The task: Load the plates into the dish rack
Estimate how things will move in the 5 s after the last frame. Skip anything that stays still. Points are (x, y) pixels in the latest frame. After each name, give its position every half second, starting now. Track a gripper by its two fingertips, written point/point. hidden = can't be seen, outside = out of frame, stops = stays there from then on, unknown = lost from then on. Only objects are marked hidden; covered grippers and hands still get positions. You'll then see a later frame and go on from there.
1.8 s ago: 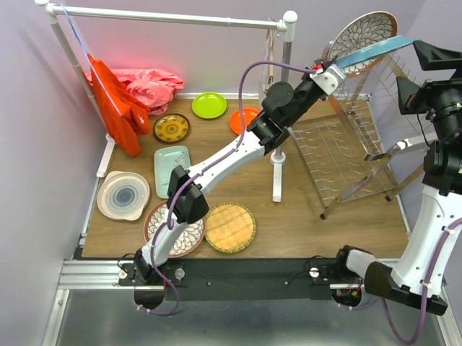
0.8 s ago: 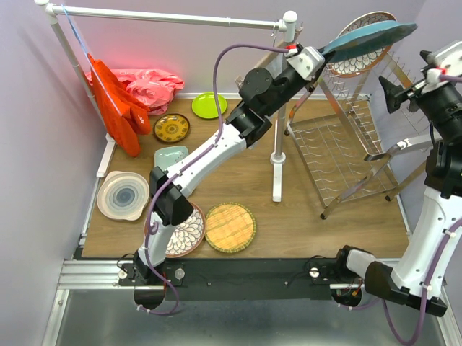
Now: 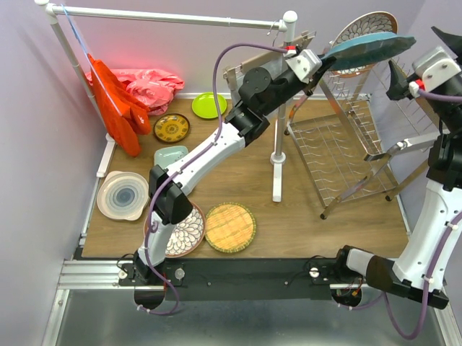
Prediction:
teal scalloped plate: (367, 50) (364, 32) (361, 36) (358, 35) (356, 29) (357, 28) (359, 34) (362, 39) (363, 40) (365, 42) (371, 50)
metal dish rack: (359, 132) (359, 132) (359, 132) (359, 132) (359, 132) (360, 135) (361, 141) (362, 147) (363, 149) stops
floral plate with brown rim: (362, 45) (362, 45) (362, 45) (362, 45) (362, 45) (362, 48) (362, 54) (362, 60) (363, 61) stops
robot's left gripper: (330, 54)/(331, 55) (327, 39)/(328, 40) (326, 43)/(328, 45) (324, 49)/(325, 50) (320, 38)/(322, 39) (319, 42)/(321, 42) (319, 47)/(320, 47) (325, 50)/(327, 52) (338, 60)/(339, 61) (330, 59)/(332, 60) (340, 55)/(341, 56)
robot's right gripper: (391, 60)/(432, 28) (406, 60)/(455, 48) (386, 82)/(425, 72) (358, 112)/(383, 101) (338, 121)/(359, 110) (342, 126)/(355, 120) (345, 131)/(358, 125) (352, 147)/(365, 141) (349, 153)/(375, 141) (370, 145)/(408, 134) (437, 104)/outside

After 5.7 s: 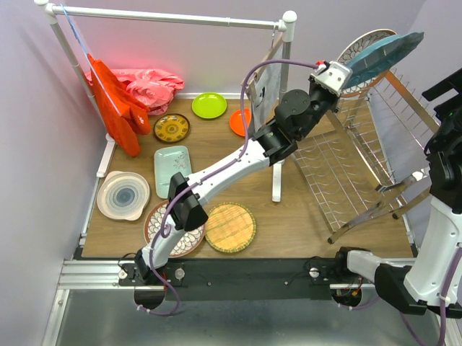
teal scalloped plate: (380, 61) (377, 62) (375, 64) (373, 66) (374, 69) stops
robot's right gripper: (450, 80)/outside (441, 83)/outside (442, 83)/outside (442, 84)/outside (444, 85)/outside (444, 85)/outside (400, 72)/(434, 83) (400, 80)/(440, 64) (384, 66)/(419, 64) (399, 49)/(406, 73) (391, 47)/(387, 75)

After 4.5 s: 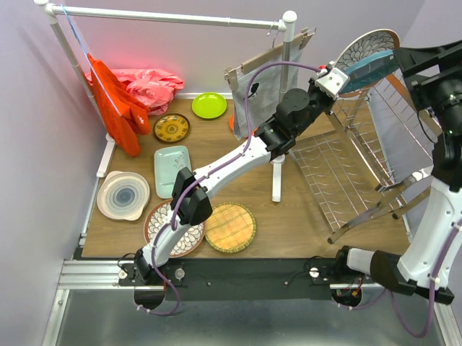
teal scalloped plate: (375, 71) (375, 71) (375, 71) (374, 71) (373, 73) (371, 74) (374, 75) (376, 76) (375, 79) stops
robot's left gripper: (340, 80)/(341, 80) (340, 80)/(341, 81) (340, 80)/(342, 81) (341, 80)/(342, 81) (337, 77)/(343, 81) (334, 75)/(345, 84) (342, 74)/(353, 85) (334, 79)/(345, 91) (327, 78)/(339, 90) (320, 79)/(333, 91) (317, 81)/(329, 93)
robot's right gripper: (399, 49)/(406, 73) (391, 47)/(387, 75) (393, 47)/(389, 66) (393, 51)/(391, 60) (395, 53)/(393, 61) (399, 58)/(397, 65) (404, 62)/(402, 67) (407, 59)/(406, 64) (405, 63)/(404, 68) stops

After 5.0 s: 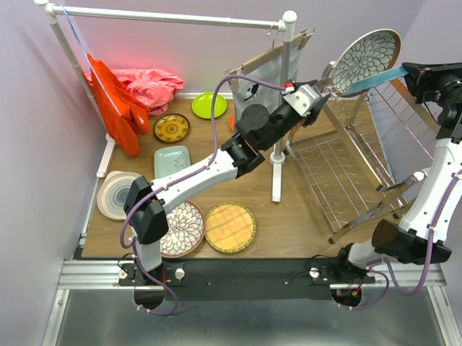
robot's left gripper: (317, 81)/(329, 93) (316, 80)/(328, 92) (315, 82)/(328, 94) (314, 84)/(327, 96) (311, 84)/(324, 96) (310, 85)/(323, 97) (309, 84)/(322, 96) stops
robot's right gripper: (406, 65)/(404, 69) (409, 62)/(408, 66) (409, 62)/(408, 66) (411, 63)/(410, 67) (406, 70)/(405, 74) (406, 71)/(405, 75) (406, 70)/(405, 74) (407, 68)/(405, 74) (409, 61)/(407, 68) (411, 56)/(408, 64) (405, 52)/(402, 61)

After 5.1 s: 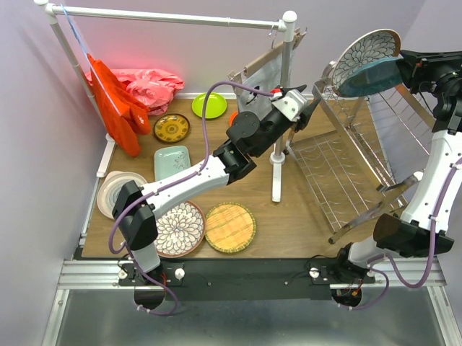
teal scalloped plate: (373, 76) (367, 76) (365, 74) (364, 74) (362, 73) (359, 71) (360, 70) (363, 68) stops
robot's left gripper: (307, 86)/(319, 98) (306, 86)/(319, 97) (305, 88)/(318, 99) (302, 88)/(315, 99) (302, 88)/(315, 99) (302, 89)/(315, 100) (300, 88)/(313, 99) (298, 89)/(311, 100) (287, 93)/(301, 105) (258, 139)/(271, 153) (239, 196)/(250, 206)
robot's right gripper: (403, 52)/(400, 61) (393, 48)/(390, 58) (384, 45)/(382, 55) (379, 43)/(378, 54) (377, 42)/(376, 53) (370, 40)/(369, 50) (364, 39)/(363, 53) (362, 43)/(361, 59) (368, 44)/(373, 67) (343, 79)/(366, 63) (331, 110)/(339, 84)

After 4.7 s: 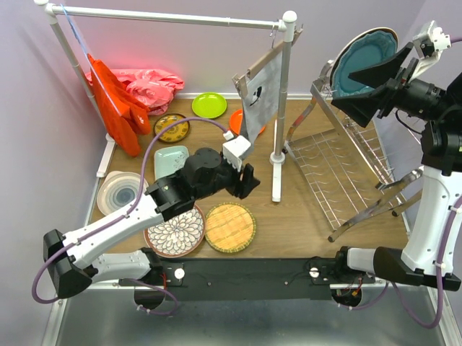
yellow woven plate: (230, 228) (230, 227) (230, 227) (230, 227) (231, 228) (239, 234) (251, 202) (262, 164) (272, 128) (303, 92) (348, 56)
robot's left gripper: (248, 171)/(260, 182) (238, 193)/(248, 202) (239, 196)/(242, 208) (238, 204)/(238, 215) (239, 206)/(240, 217) (248, 212)/(248, 212) (252, 183)/(252, 183) (254, 163)/(254, 163) (252, 116)/(252, 116) (268, 61)/(268, 61) (322, 37)/(322, 37)
robot's right gripper: (333, 100)/(348, 76) (331, 114)/(335, 88) (327, 116)/(331, 96) (327, 121)/(331, 100) (326, 123)/(331, 102) (326, 124)/(331, 103) (324, 119)/(329, 103) (325, 107)/(335, 93) (314, 117)/(319, 99) (383, 34)/(421, 32) (434, 32)/outside

